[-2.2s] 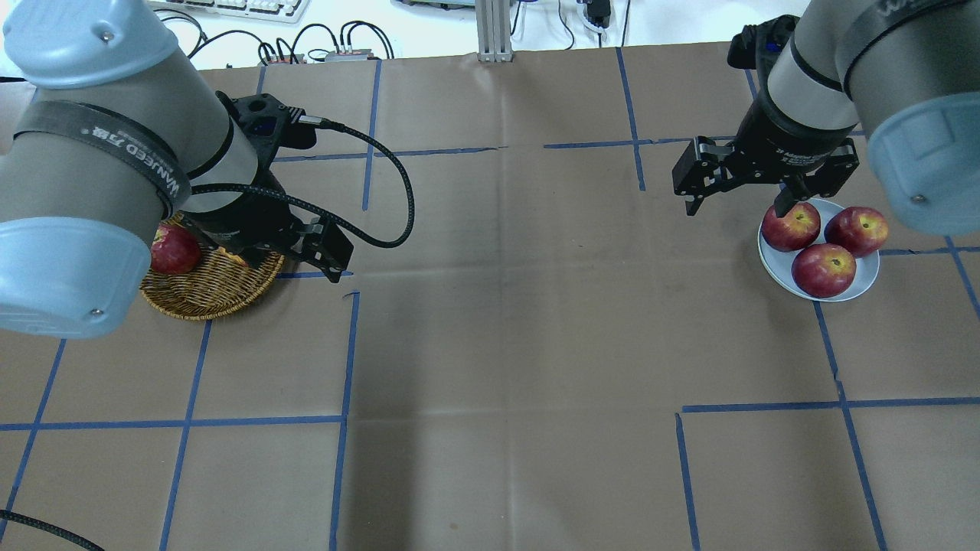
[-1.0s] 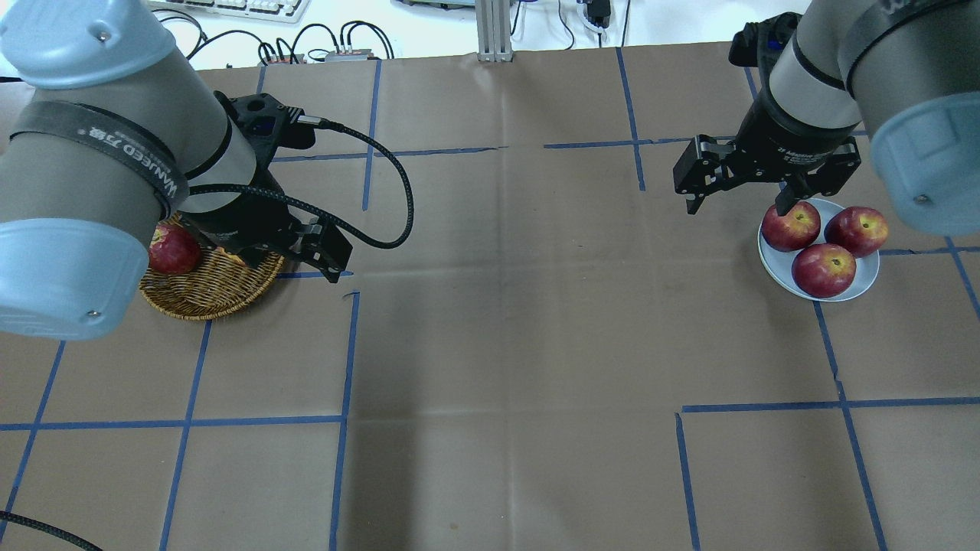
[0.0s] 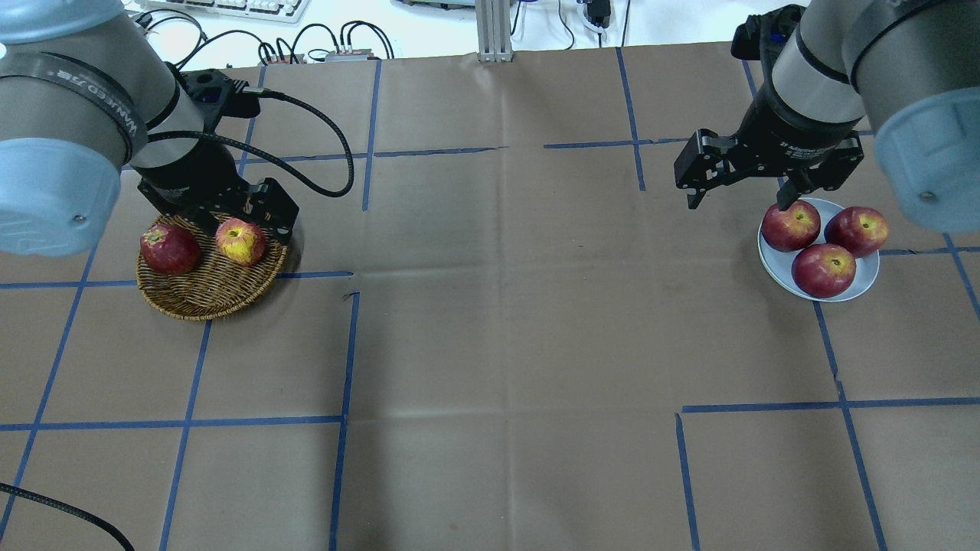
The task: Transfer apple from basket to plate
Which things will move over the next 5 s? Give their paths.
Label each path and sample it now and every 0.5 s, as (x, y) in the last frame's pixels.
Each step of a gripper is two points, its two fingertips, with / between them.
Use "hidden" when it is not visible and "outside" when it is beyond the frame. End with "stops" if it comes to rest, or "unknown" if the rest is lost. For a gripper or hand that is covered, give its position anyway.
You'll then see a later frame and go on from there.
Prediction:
yellow-red apple: (239, 240) (239, 240) (239, 240) (239, 240) (237, 239) (233, 220) (317, 222) (406, 225) (494, 228) (510, 241) (508, 247)
robot's left gripper: (222, 232)/(289, 239) (222, 202)/(276, 215) (203, 210)/(249, 224) (213, 224)/(257, 237) (224, 230)/(263, 242) (231, 219)/(256, 226) (307, 193)/(336, 197) (430, 211)/(459, 212) (487, 221)/(515, 225) (495, 234)/(523, 238) (491, 244)/(520, 248)
robot's right gripper: (695, 201)/(777, 203) (695, 203)/(778, 205) (693, 200)/(776, 202) (693, 186)/(776, 189) (698, 188)/(780, 190) (702, 188)/(786, 195) (700, 198)/(786, 205) (692, 234)/(774, 239) (691, 226)/(773, 232) (689, 218)/(769, 224) (683, 206)/(763, 211)

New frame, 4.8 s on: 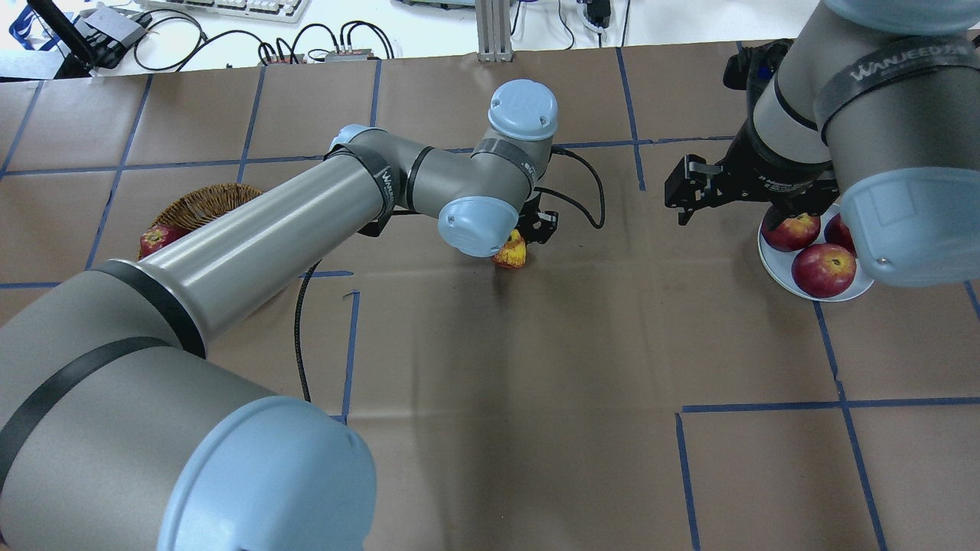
yellow-red apple: (508, 246) (507, 248) (507, 246) (507, 245) (507, 245) (507, 245) (507, 245) (507, 246) (528, 235) (578, 209) (629, 183)
robot's left gripper: (493, 241)/(521, 246) (483, 243)/(522, 249) (458, 218)/(514, 225) (393, 181)/(461, 189) (294, 157)/(371, 177) (238, 208)/(317, 225) (224, 224)/(303, 239) (223, 227)/(303, 237) (225, 233)/(305, 238) (222, 245)/(303, 250) (220, 248)/(301, 254)
robot's right gripper: (685, 215)/(765, 221) (682, 197)/(761, 203) (682, 194)/(761, 200) (681, 192)/(759, 197) (653, 175)/(728, 179) (564, 171)/(631, 175) (500, 199)/(558, 204) (482, 228)/(534, 230) (490, 245)/(537, 246) (503, 227)/(532, 228) (595, 184)/(627, 183)

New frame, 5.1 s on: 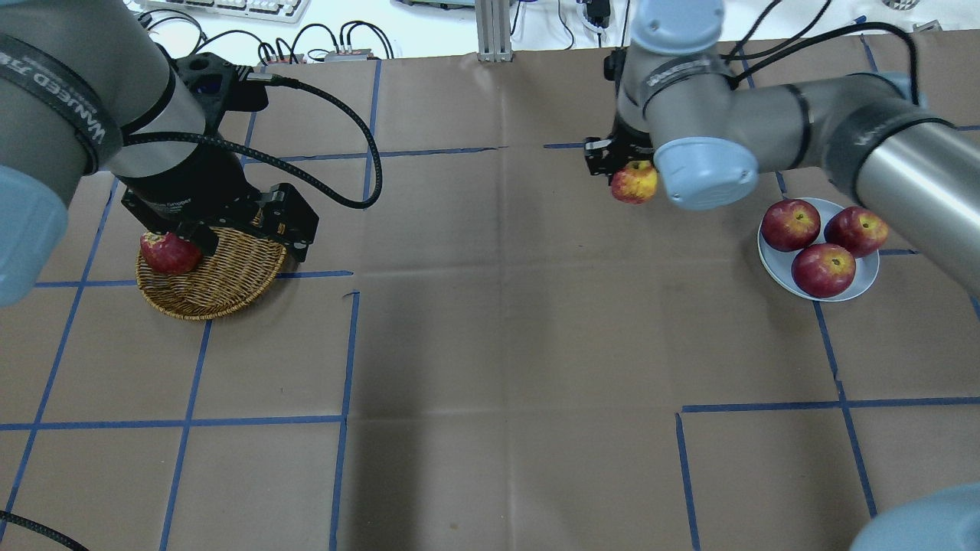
yellow-red apple: (634, 181) (795, 185) (848, 207) (854, 218) (851, 220) stops
robot's right gripper: (610, 180)/(643, 179) (766, 184)/(799, 177) (828, 211)/(859, 204) (827, 221)/(858, 214) (823, 223)/(858, 215) (822, 210)/(879, 196) (808, 172)/(870, 159) (737, 186)/(806, 184) (696, 210)/(773, 209) (685, 197)/(764, 198) (684, 191)/(762, 192)

